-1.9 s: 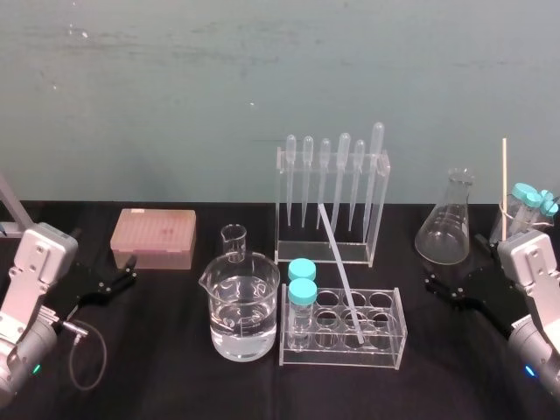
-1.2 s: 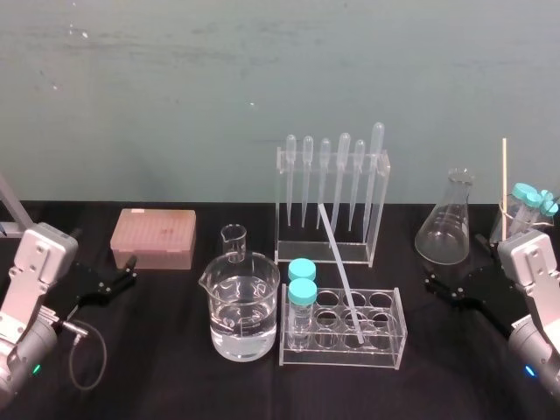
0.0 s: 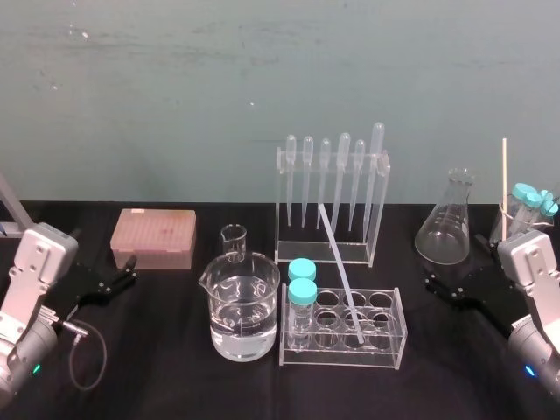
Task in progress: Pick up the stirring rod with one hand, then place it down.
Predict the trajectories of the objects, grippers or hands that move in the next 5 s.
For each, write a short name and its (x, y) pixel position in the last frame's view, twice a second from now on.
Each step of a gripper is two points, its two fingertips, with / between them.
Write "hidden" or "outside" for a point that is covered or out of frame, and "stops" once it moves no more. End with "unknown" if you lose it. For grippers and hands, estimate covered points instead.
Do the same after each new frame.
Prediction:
translucent white stirring rod: (341, 274) (341, 274) (341, 274) (341, 274) (341, 274) (341, 274) (341, 274) (343, 273) (354, 242) (368, 214) (387, 189)
robot's right gripper: (425, 262)/(473, 238) (415, 253)/(462, 231) (353, 226)/(394, 212) (311, 237)/(352, 221) (301, 238)/(342, 221) (302, 237)/(341, 221) (310, 233)/(333, 224) (322, 230)/(326, 229) (327, 205)/(331, 203) (372, 141)/(376, 139) (387, 134)/(391, 132)

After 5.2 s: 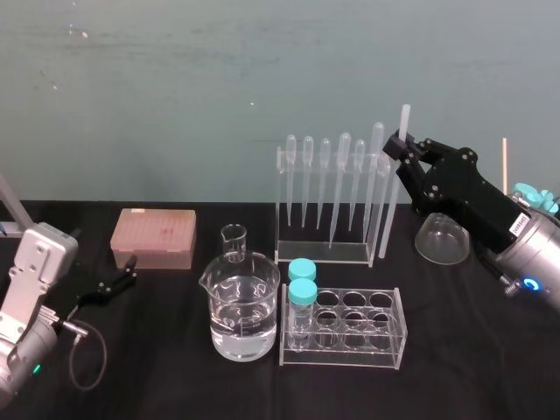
translucent white stirring rod: (394, 181) (391, 185) (389, 188) (389, 192) (390, 196) (390, 198) (388, 201) (377, 215) (361, 233) (353, 244) (352, 263)
robot's right gripper: (389, 138)/(392, 135) (384, 143)/(388, 140) (383, 145)/(386, 142) (383, 150)/(386, 147) (381, 154)/(385, 151) (382, 156)/(385, 153) (381, 158)/(384, 155) (370, 175)/(374, 172) (350, 193)/(353, 190) (341, 205)/(344, 202) (340, 224)/(343, 222)

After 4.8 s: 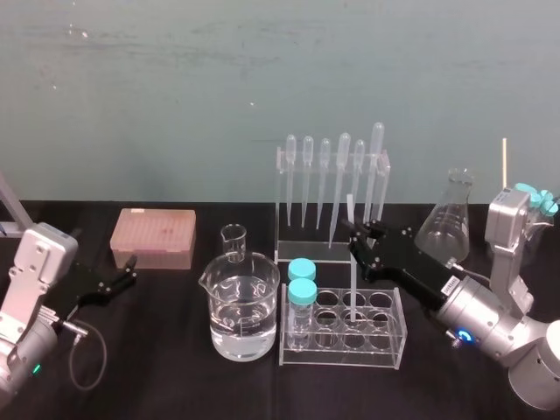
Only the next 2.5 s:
translucent white stirring rod: (353, 258) (352, 271) (347, 273) (337, 277) stops
robot's right gripper: (341, 220)/(344, 217) (339, 235)/(342, 233) (336, 235)/(343, 229) (325, 240)/(348, 221) (409, 232)/(457, 219) (427, 259)/(476, 250)

